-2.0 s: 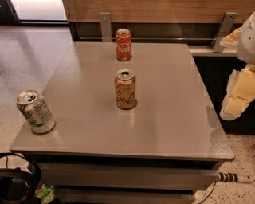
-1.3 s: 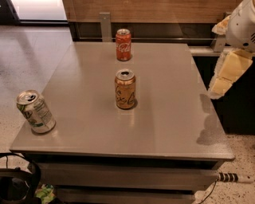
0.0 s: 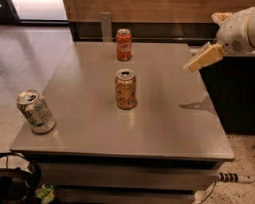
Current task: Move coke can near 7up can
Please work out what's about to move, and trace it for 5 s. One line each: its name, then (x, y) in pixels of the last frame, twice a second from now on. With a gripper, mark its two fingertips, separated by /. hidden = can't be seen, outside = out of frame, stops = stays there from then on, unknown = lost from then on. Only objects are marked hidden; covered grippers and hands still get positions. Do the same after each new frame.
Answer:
robot gripper: (186, 69)/(213, 16) (182, 65)/(210, 13) (178, 61)/(207, 10) (161, 54)/(192, 11) (145, 47)/(177, 11) (132, 42)/(164, 13) (125, 41)/(155, 19) (120, 43)/(150, 22) (116, 45)/(144, 25) (112, 46)/(138, 28) (108, 48)/(133, 31)

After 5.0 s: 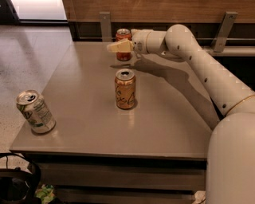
red Coca-Cola can: (124, 45) (121, 45) (119, 45) (118, 45) (121, 41) (123, 32) (121, 25) (112, 28) (100, 34) (93, 43) (85, 52)
robot gripper: (108, 48)/(133, 31) (111, 43)/(121, 35) (110, 43)/(119, 35) (109, 43)/(118, 35) (111, 39)/(121, 31) (112, 29)/(123, 21) (109, 23)/(122, 13) (99, 25)/(112, 15) (86, 32)/(101, 20) (78, 41)/(94, 29) (70, 50)/(86, 37)

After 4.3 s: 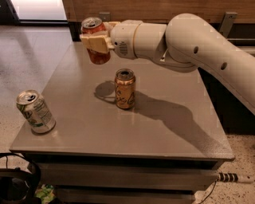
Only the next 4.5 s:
red Coca-Cola can: (96, 41) (88, 49) (80, 57) (76, 74) (72, 86) (76, 102) (79, 108) (78, 109) (78, 110) (78, 111)
robot gripper: (81, 38)/(96, 27) (73, 47)/(88, 34) (65, 55)/(80, 41) (60, 74)/(77, 58) (55, 87)/(72, 72) (59, 103)/(75, 88) (63, 109)/(78, 94) (61, 112)/(79, 92) (56, 122)/(84, 87) (53, 128)/(87, 84)

